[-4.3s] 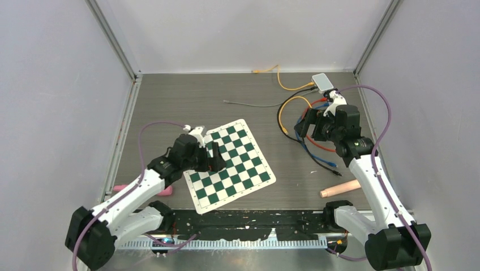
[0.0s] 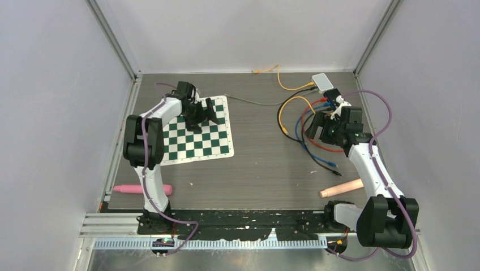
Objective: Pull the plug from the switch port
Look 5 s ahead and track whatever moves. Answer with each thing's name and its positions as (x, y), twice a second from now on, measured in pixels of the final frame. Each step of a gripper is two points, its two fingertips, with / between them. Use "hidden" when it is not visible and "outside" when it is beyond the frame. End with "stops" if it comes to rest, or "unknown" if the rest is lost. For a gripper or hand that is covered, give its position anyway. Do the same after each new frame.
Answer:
green and white chessboard mat: (194, 130) (194, 130) (193, 130) (193, 130) (191, 129) (188, 128) (185, 126) (183, 125) (180, 124) (177, 122) (175, 121)
robot's left gripper: (202, 130)/(218, 123) (194, 125)/(210, 116) (202, 135)/(219, 127) (208, 140)/(225, 132) (201, 137)/(217, 126) (197, 132)/(210, 118) (194, 113)/(207, 100) (176, 119)/(192, 110) (188, 113)/(206, 107) (193, 119)/(208, 109) (185, 117)/(197, 103)

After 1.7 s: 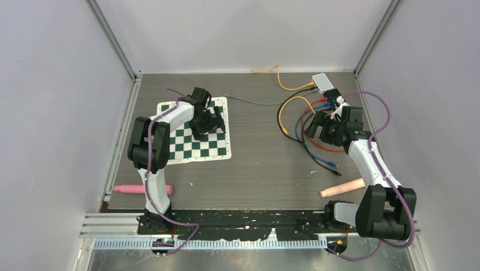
green and white chessboard mat: (193, 130) (190, 129) (187, 127) (185, 126) (182, 125) (179, 123) (177, 122) (174, 120) (170, 118) stops
robot's left gripper: (206, 140)/(224, 131) (198, 135)/(213, 123) (198, 131)/(210, 116) (187, 110)/(202, 98) (174, 118)/(191, 110) (194, 114)/(211, 108) (192, 119)/(206, 107) (181, 117)/(192, 101) (173, 115)/(183, 99) (184, 94)/(201, 83) (204, 139)/(221, 136)
robot's right gripper: (305, 133)/(322, 139) (306, 132)/(323, 138) (307, 132)/(324, 138) (308, 132)/(325, 138) (308, 132)/(324, 138) (307, 132)/(323, 139) (308, 132)/(324, 139) (308, 132)/(324, 139) (307, 132)/(323, 139) (313, 127)/(329, 135) (332, 92)/(351, 103)

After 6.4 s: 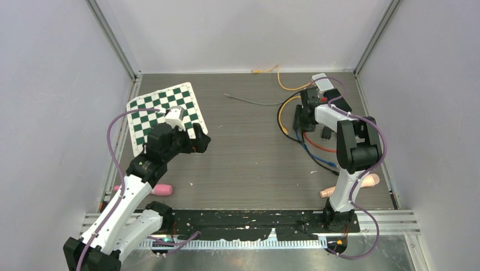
black network switch: (337, 103) (318, 114) (294, 125) (293, 125) (293, 125) (293, 125) (293, 125) (293, 125) (293, 125) (293, 125) (291, 129)
small white network box: (323, 82) (323, 82) (310, 101) stops
black power adapter: (329, 133) hidden hidden hidden hidden (305, 147) stops
long yellow ethernet cable: (297, 109) (287, 117) (270, 135) (270, 136) (269, 137) (269, 138) (269, 138) (269, 138) (266, 139) (264, 140) (260, 152)
red ethernet cable: (314, 133) (294, 148) (284, 165) stops
blue ethernet cable: (307, 137) (294, 153) (284, 170) stops
black ethernet cable: (311, 144) (294, 159) (286, 176) (286, 177) stops
black ethernet cable: (287, 112) (282, 114) (267, 123) (265, 124) (263, 124) (262, 124) (262, 124) (261, 123) (259, 119) (256, 116) (255, 115)
short yellow ethernet cable: (281, 79) (281, 79) (273, 90) stops
gray ethernet cable: (271, 102) (271, 102) (255, 111) (254, 111) (253, 111) stops
robot's left gripper: (189, 136)/(209, 137) (189, 136)/(209, 137) (189, 136)/(210, 138) (194, 137)/(214, 139) (227, 160)/(247, 160) (244, 162)/(261, 156) (252, 160)/(257, 158) (252, 158)/(254, 158) (229, 149)/(231, 149) (221, 134)/(226, 134) (217, 139)/(229, 138)
robot's right gripper: (295, 130)/(304, 131) (281, 148)/(283, 148) (267, 172)/(272, 169) (269, 145)/(287, 139) (276, 131)/(294, 132) (283, 134)/(300, 136) (283, 135)/(300, 137) (282, 136)/(299, 138) (276, 138)/(292, 138) (268, 123)/(284, 124) (263, 138)/(275, 138)

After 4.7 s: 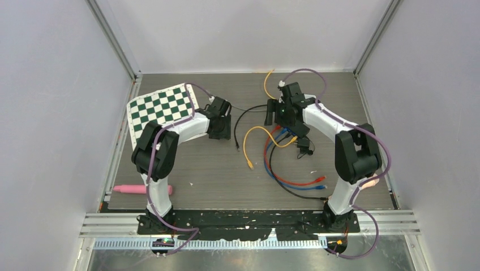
black network switch: (293, 125) (290, 132) (282, 142) (283, 139) (283, 138) (281, 140) (276, 145) (269, 149) (264, 152) stops
black power adapter: (305, 147) (305, 149) (305, 154) (303, 155) (302, 156) (301, 158) (297, 161) (292, 163) stops
long yellow ethernet cable: (263, 141) (257, 162) (258, 177) (260, 178) (261, 178) (260, 179) (257, 183) (254, 189) (252, 193) stops
red ethernet cable: (281, 166) (283, 170) (287, 179) (288, 181) (288, 182) (287, 184) (286, 188) (284, 192) stops
blue ethernet cable: (282, 171) (283, 174) (287, 183) (288, 185) (289, 186) (288, 188) (287, 192) (287, 196) stops
black ethernet cable: (285, 178) (288, 183) (292, 190) (292, 189) (293, 189) (291, 191) (290, 195) (288, 198) stops
robot's left gripper: (220, 138)/(228, 138) (214, 137)/(229, 136) (213, 148)/(228, 148) (203, 147)/(221, 150) (197, 151)/(216, 153) (196, 151)/(216, 153) (196, 151)/(216, 153) (198, 152)/(218, 155) (204, 151)/(224, 154) (209, 152)/(228, 155) (237, 140)/(251, 142)
robot's right gripper: (265, 124)/(279, 126) (262, 158)/(273, 155) (266, 173)/(282, 165) (284, 129)/(306, 131) (272, 124)/(292, 126) (267, 133)/(284, 132) (253, 148)/(268, 142) (253, 136)/(271, 129) (282, 145)/(300, 149) (291, 143)/(309, 151) (277, 143)/(292, 150)

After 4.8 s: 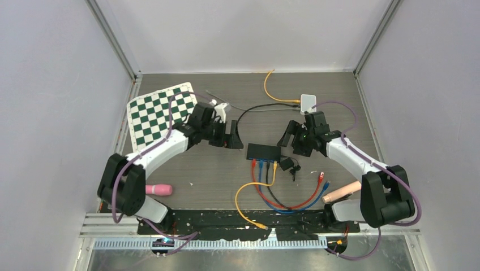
black power adapter: (289, 165) (289, 165) (289, 165) (289, 165) (289, 165) (289, 165) (289, 165) (290, 166) (294, 171) (298, 173) (299, 173)
robot's left gripper: (228, 144)/(243, 146) (247, 144)/(259, 145) (250, 148)/(261, 148) (246, 158)/(256, 159) (242, 156)/(256, 157) (235, 148)/(250, 152) (229, 152)/(245, 156) stops
robot's right gripper: (278, 144)/(293, 151) (278, 144)/(290, 149) (274, 148)/(284, 152) (269, 151)/(278, 153) (282, 136)/(299, 138) (283, 158)/(296, 161) (281, 160)/(295, 160) (283, 162)/(296, 162) (289, 167)/(302, 167) (294, 171)/(308, 171) (279, 179)/(290, 180)

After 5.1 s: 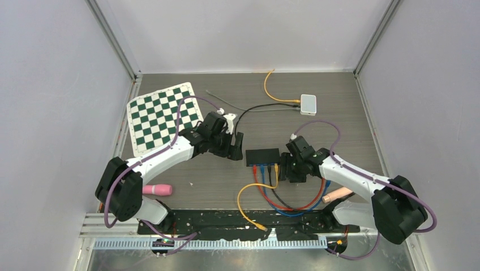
black power adapter: (299, 173) hidden (310, 165) (310, 165) hidden hidden hidden hidden hidden hidden hidden
robot's left gripper: (226, 152)/(242, 157) (228, 150)/(245, 159) (229, 115)/(247, 134) (245, 134)/(253, 156) (255, 139)/(258, 161) (258, 142)/(260, 163) (263, 143)/(265, 163) (258, 149)/(259, 168) (258, 148)/(259, 166) (252, 139)/(257, 159) (253, 140)/(257, 159)
robot's right gripper: (279, 179)/(290, 181) (291, 167)/(304, 169) (289, 147)/(307, 153) (288, 149)/(300, 159) (289, 150)/(301, 161) (287, 153)/(299, 163) (281, 158)/(292, 168) (279, 155)/(287, 167) (279, 155)/(286, 167) (285, 152)/(292, 165) (283, 150)/(286, 161)

